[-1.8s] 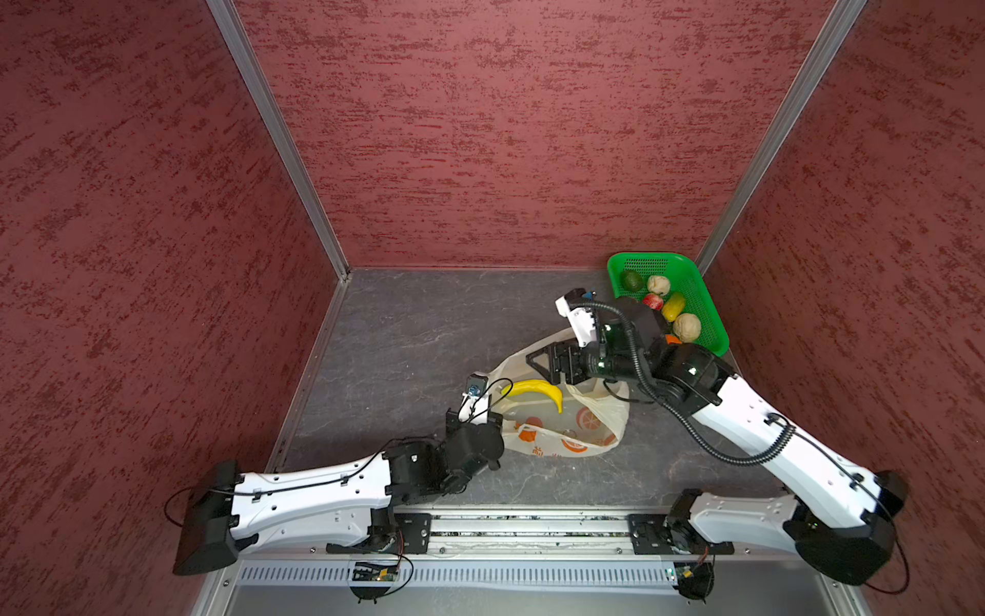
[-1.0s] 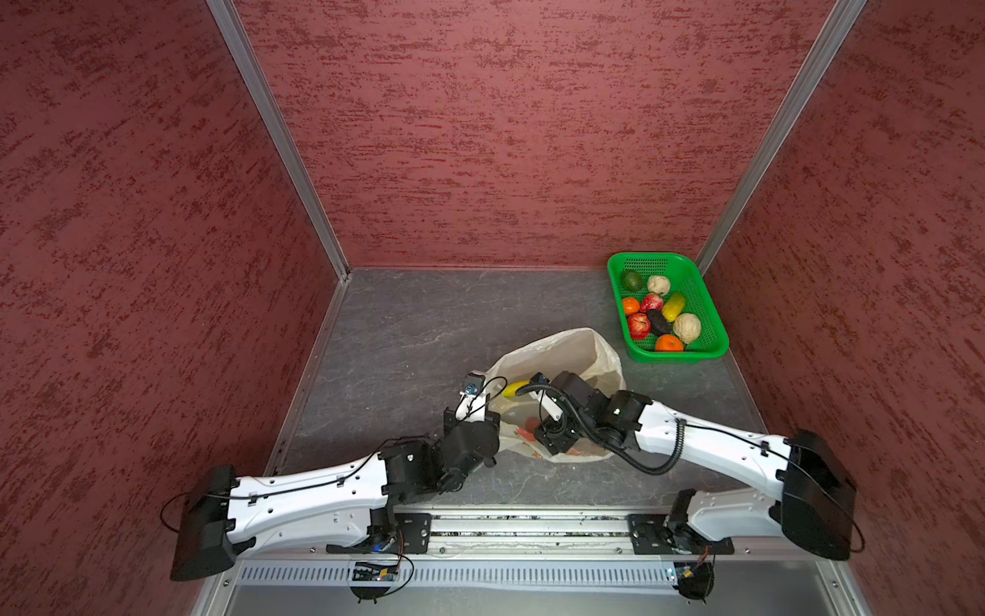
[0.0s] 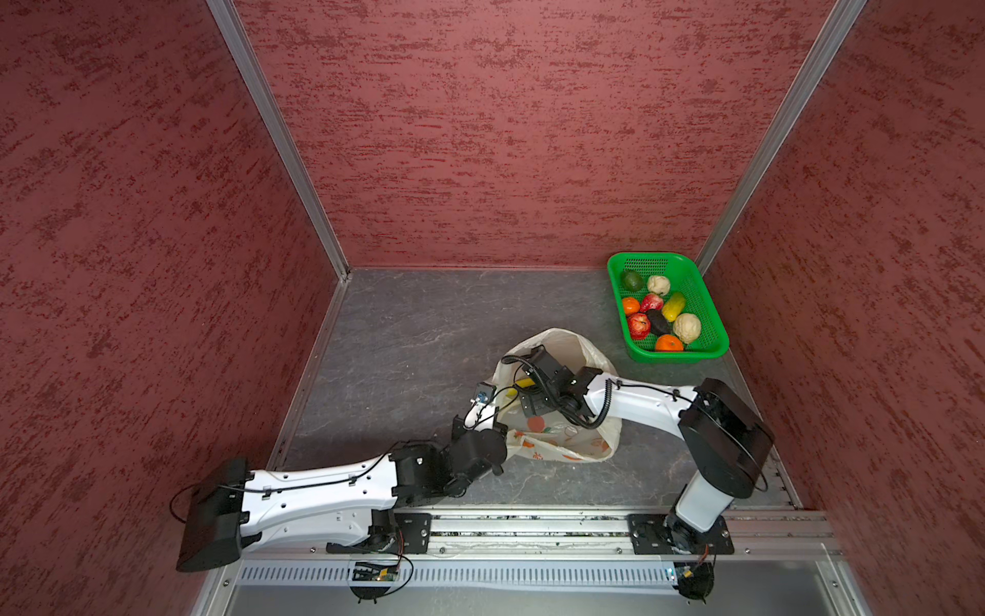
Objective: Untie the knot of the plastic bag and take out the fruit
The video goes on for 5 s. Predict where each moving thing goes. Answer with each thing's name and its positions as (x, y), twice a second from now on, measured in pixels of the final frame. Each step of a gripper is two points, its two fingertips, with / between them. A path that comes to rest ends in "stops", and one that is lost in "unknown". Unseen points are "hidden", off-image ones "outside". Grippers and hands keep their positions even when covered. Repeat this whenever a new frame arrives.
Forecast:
robot's right gripper: (525, 401)/(559, 390) (514, 385)/(548, 389) (521, 373)/(554, 383) (524, 369)/(557, 380) (518, 370)/(548, 388) (525, 360)/(548, 375) (514, 368)/(538, 379) (519, 372)/(537, 379) (524, 376)/(533, 379) (516, 373)/(524, 376) (509, 377)/(516, 380)

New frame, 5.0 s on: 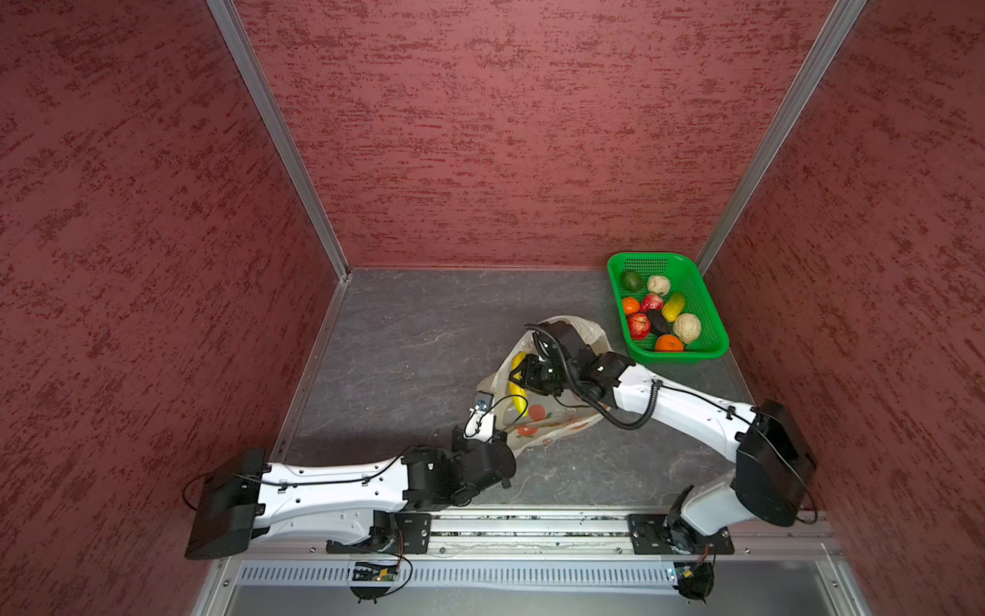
yellow banana: (517, 382) (518, 394) (512, 372) (572, 318) (625, 283) (639, 288) stops
translucent plastic bag with orange print: (546, 383) (548, 384) (548, 385) (548, 383) (548, 382) (548, 382) (548, 381) (546, 368) (543, 345) (542, 313) (540, 303)
robot's left gripper: (494, 419)/(495, 419) (480, 406)/(481, 406) (477, 406)/(478, 406) (478, 408)/(479, 408) (481, 406)/(482, 407) (482, 406)/(483, 406) (483, 405)/(483, 405) (480, 384)/(481, 384) (479, 348)/(479, 348) (483, 312)/(486, 312) (473, 323)/(510, 327)
robot's right gripper: (509, 378)/(516, 380) (507, 392)/(515, 393) (498, 369)/(505, 370) (546, 299)/(552, 303) (623, 273)/(629, 279) (647, 279)/(653, 284) (649, 271)/(664, 285) (639, 293)/(656, 308) (637, 348)/(655, 364) (639, 361)/(657, 378) (636, 362)/(655, 379)

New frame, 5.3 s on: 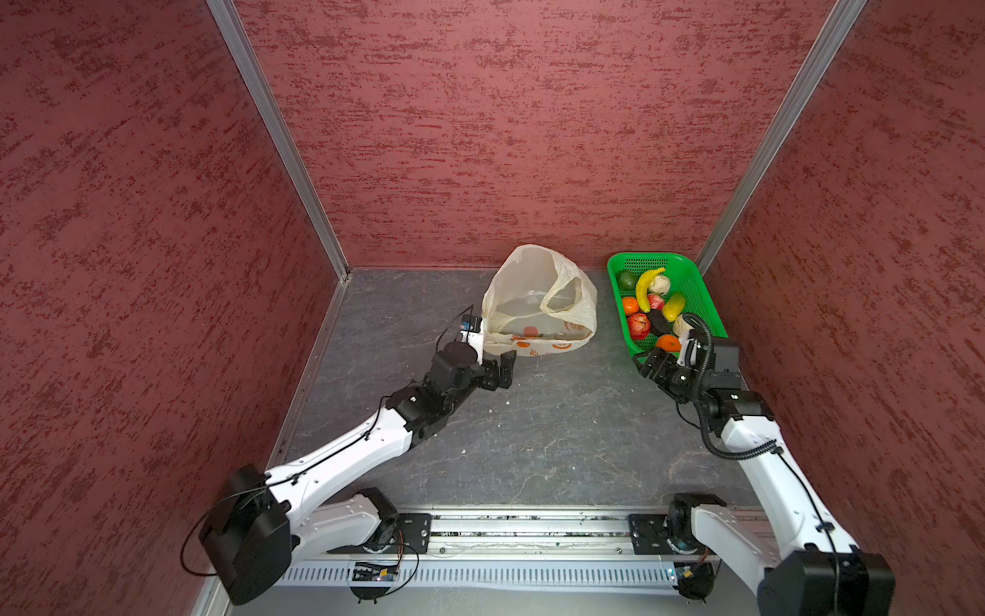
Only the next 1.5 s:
robot's left gripper: (476, 345)/(514, 352) (405, 361)/(445, 358) (375, 352)/(415, 349) (384, 348)/(421, 346)
robot's right gripper: (632, 357)/(655, 374) (636, 333)/(671, 341) (637, 344)/(674, 347) (642, 343)/(678, 347)

